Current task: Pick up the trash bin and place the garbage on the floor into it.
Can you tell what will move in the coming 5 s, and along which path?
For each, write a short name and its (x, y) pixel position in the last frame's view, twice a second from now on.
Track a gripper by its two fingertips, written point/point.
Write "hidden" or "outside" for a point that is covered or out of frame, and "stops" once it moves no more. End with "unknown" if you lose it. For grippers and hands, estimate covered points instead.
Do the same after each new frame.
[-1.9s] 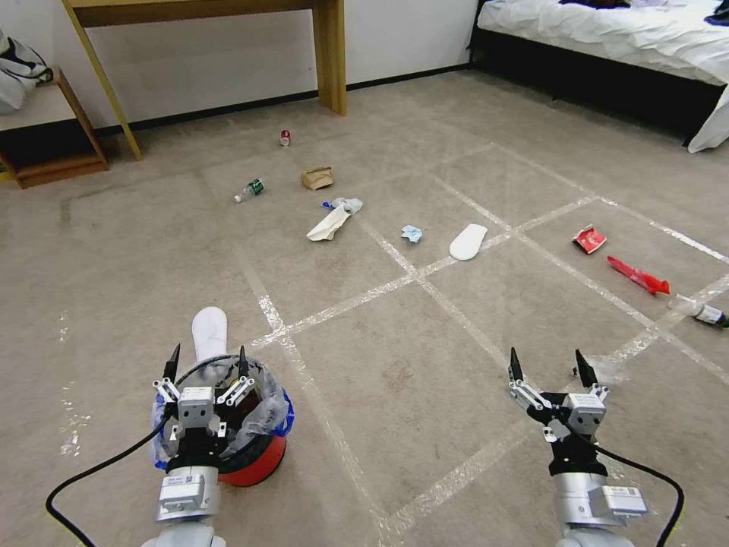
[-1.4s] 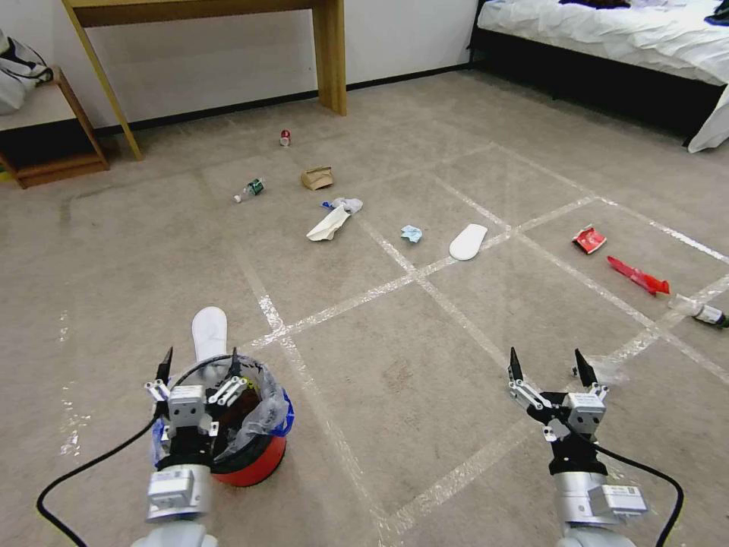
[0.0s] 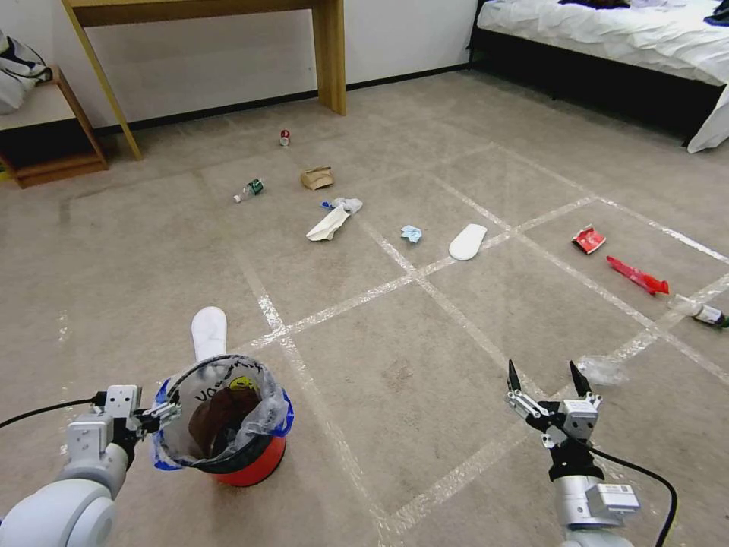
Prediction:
red trash bin with plastic liner: (226, 419) (226, 419) (226, 419) (230, 420) (237, 420) (244, 420) (253, 419) (258, 419) (259, 411) (253, 396) (248, 382)
robot's left gripper: (119, 395)/(178, 395) (119, 413)/(178, 412) (147, 412)/(201, 410) (162, 416)/(213, 411) (177, 411)/(202, 409) (191, 410)/(208, 408) (199, 406)/(217, 404) (202, 404)/(219, 402) (211, 394)/(220, 393) (190, 397)/(193, 396) (190, 372)/(193, 371)
robot's right gripper: (572, 365)/(512, 363) (572, 368)/(512, 365) (573, 372)/(513, 368) (573, 377)/(514, 372) (571, 380)/(512, 376) (571, 383)/(513, 378) (569, 382)/(511, 378) (575, 379)/(515, 375) (587, 363)/(526, 358) (569, 320)/(518, 327) (552, 337)/(501, 340)

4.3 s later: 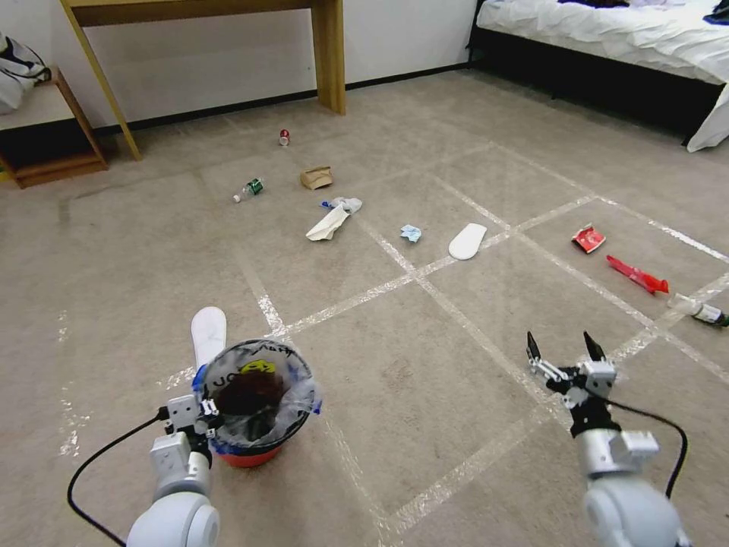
red trash bin with plastic liner: (255, 401) (250, 387) (245, 374) (229, 360) (218, 356) (207, 353) (203, 356) (214, 362) (226, 364) (235, 363) (239, 360)
crushed clear plastic bottle: (600, 369) (600, 369) (600, 369) (600, 369) (600, 369) (600, 369) (600, 369) (600, 369) (595, 367) (562, 351) (493, 324)
robot's left gripper: (201, 389)/(204, 388) (190, 392)/(192, 391) (194, 356)/(197, 356) (170, 344)/(173, 344) (162, 337)/(165, 337) (150, 339)/(153, 338) (142, 346)/(145, 345) (157, 350)/(160, 350) (173, 351)/(176, 350) (185, 347)/(188, 347) (188, 343)/(191, 342)
robot's right gripper: (587, 334)/(531, 334) (556, 332)/(508, 337) (564, 335)/(509, 337) (568, 333)/(512, 336) (561, 327)/(504, 332) (546, 327)/(492, 333) (542, 329)/(489, 335) (547, 335)/(494, 340) (557, 336)/(502, 339) (562, 340)/(506, 343) (564, 339)/(507, 342)

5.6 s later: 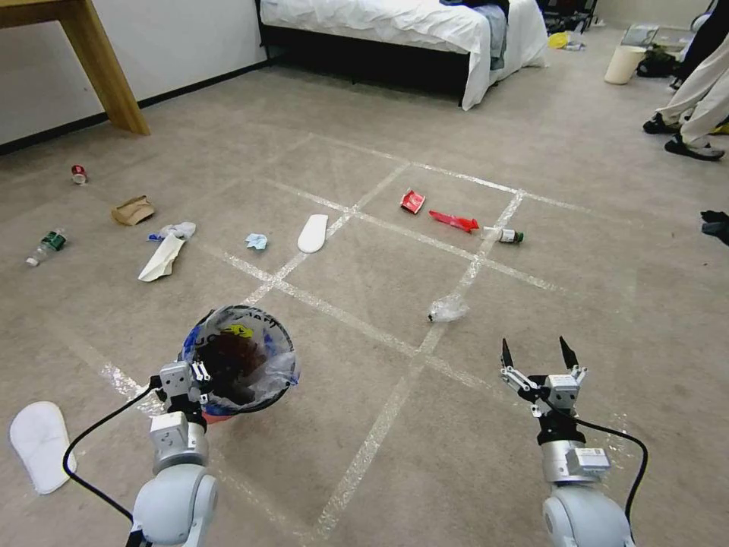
red trash bin with plastic liner: (239, 362) (238, 362) (237, 360) (237, 361) (237, 361) (233, 363) (227, 364) (220, 365) (215, 367) (215, 372) (215, 376)
crushed clear plastic bottle: (449, 309) (448, 311) (458, 351) (470, 397) (482, 442) stops
robot's left gripper: (189, 346)/(192, 346) (186, 347)/(189, 346) (187, 345)/(190, 344) (187, 346)/(190, 345) (186, 346)/(189, 345) (184, 347)/(187, 346) (179, 345)/(182, 345) (171, 347)/(174, 346) (163, 352)/(166, 351) (164, 359)/(167, 358) (163, 364)/(166, 363)
robot's right gripper: (562, 340)/(506, 341) (563, 338)/(507, 338) (564, 338)/(507, 338) (566, 335)/(509, 335) (568, 336)/(511, 337) (565, 332)/(510, 338) (550, 358)/(519, 387) (473, 375)/(456, 397) (483, 385)/(482, 419) (482, 419)/(497, 460) (477, 421)/(491, 458)

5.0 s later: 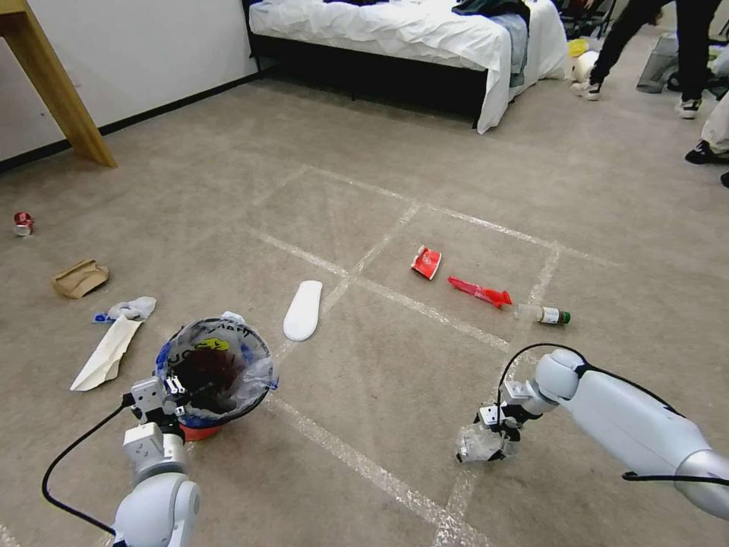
red trash bin with plastic liner: (215, 376) (214, 377) (228, 367) (271, 362) (309, 362) (331, 368) (341, 374) (335, 371) (335, 374) (328, 377) (316, 382)
crushed clear plastic bottle: (482, 442) (481, 443) (475, 407) (443, 304) (384, 278) (340, 315) (329, 348) (326, 377) (331, 390) (324, 399) (309, 403)
robot's left gripper: (163, 364)/(166, 363) (163, 364)/(165, 363) (175, 356)/(178, 356) (217, 343)/(219, 342) (266, 349)/(268, 348) (274, 348)/(276, 348) (288, 356)/(290, 356) (283, 353)/(285, 352) (284, 355)/(286, 354) (270, 353)/(272, 352) (267, 361)/(270, 361)
robot's right gripper: (477, 421)/(491, 458) (479, 432)/(485, 446) (475, 412)/(475, 413) (454, 296)/(454, 296) (361, 273)/(361, 273) (348, 321)/(344, 327) (349, 320)/(330, 351) (367, 321)/(345, 363) (374, 285)/(349, 324) (468, 276)/(434, 293) (560, 319)/(518, 328)

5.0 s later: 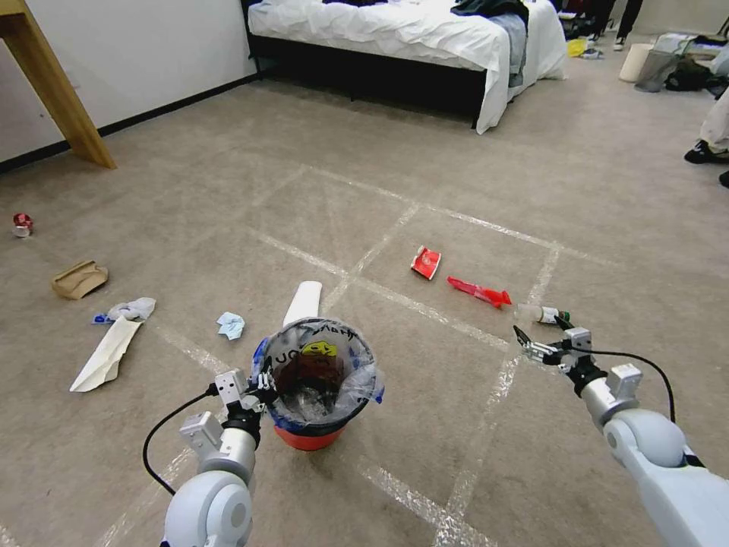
red trash bin with plastic liner: (316, 382) (317, 381) (310, 379) (303, 378) (295, 373) (287, 369) (287, 368) (286, 368) (282, 367) (279, 362) (264, 359)
crushed clear plastic bottle: (309, 403) (309, 401) (304, 400) (299, 398) (293, 393) (285, 389) (286, 389) (285, 389) (281, 388) (277, 383) (262, 379)
robot's left gripper: (267, 361)/(270, 361) (267, 360)/(269, 360) (261, 359)/(263, 358) (256, 359)/(258, 358) (244, 355)/(246, 354) (237, 353)/(239, 352) (236, 353)/(238, 352) (236, 353)/(238, 352) (232, 352)/(234, 351) (235, 345)/(237, 345) (207, 341)/(210, 340)
robot's right gripper: (560, 319)/(518, 328) (564, 324)/(522, 330) (553, 312)/(513, 318) (546, 309)/(507, 316) (527, 303)/(489, 315) (523, 304)/(484, 316) (521, 308)/(483, 320) (520, 308)/(482, 320) (518, 307)/(480, 318) (528, 311)/(491, 321) (483, 293)/(449, 301)

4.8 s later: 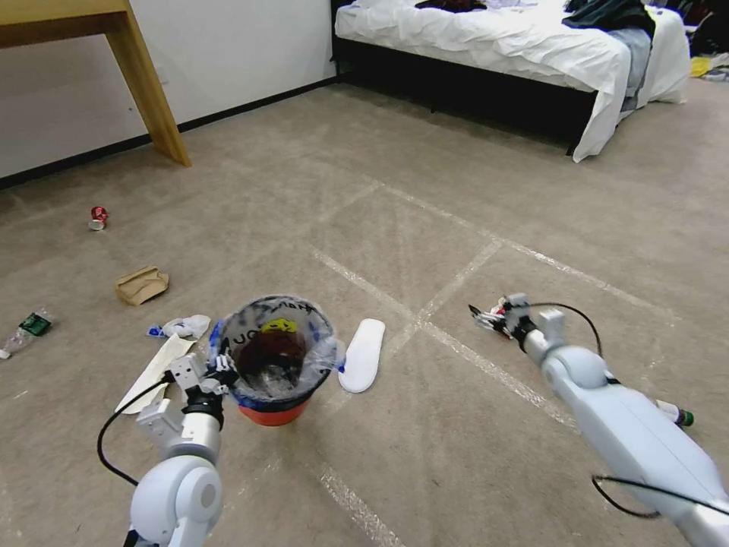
red trash bin with plastic liner: (275, 359) (247, 359) (212, 359) (202, 355) (208, 358) (212, 361) (216, 364) (220, 366) (221, 368) (227, 370) (230, 373)
crushed clear plastic bottle: (273, 379) (245, 379) (212, 379) (206, 378) (213, 382) (214, 385) (216, 389) (219, 391) (220, 392) (224, 394) (227, 397)
robot's left gripper: (224, 343)/(227, 342) (189, 345)/(191, 344) (157, 348)/(160, 347) (144, 347)/(146, 346) (151, 350)/(154, 349) (154, 353)/(157, 352) (160, 357)/(162, 356) (165, 357)/(168, 356) (166, 358)/(169, 356) (172, 359)/(175, 358) (175, 362)/(178, 361)
robot's right gripper: (507, 297)/(472, 305) (451, 292)/(419, 302) (403, 297)/(371, 302) (387, 326)/(355, 335) (389, 347)/(356, 349) (399, 355)/(367, 357) (397, 361)/(365, 362) (391, 358)/(360, 357) (387, 364)/(356, 361) (380, 363)/(351, 360) (376, 368)/(351, 366)

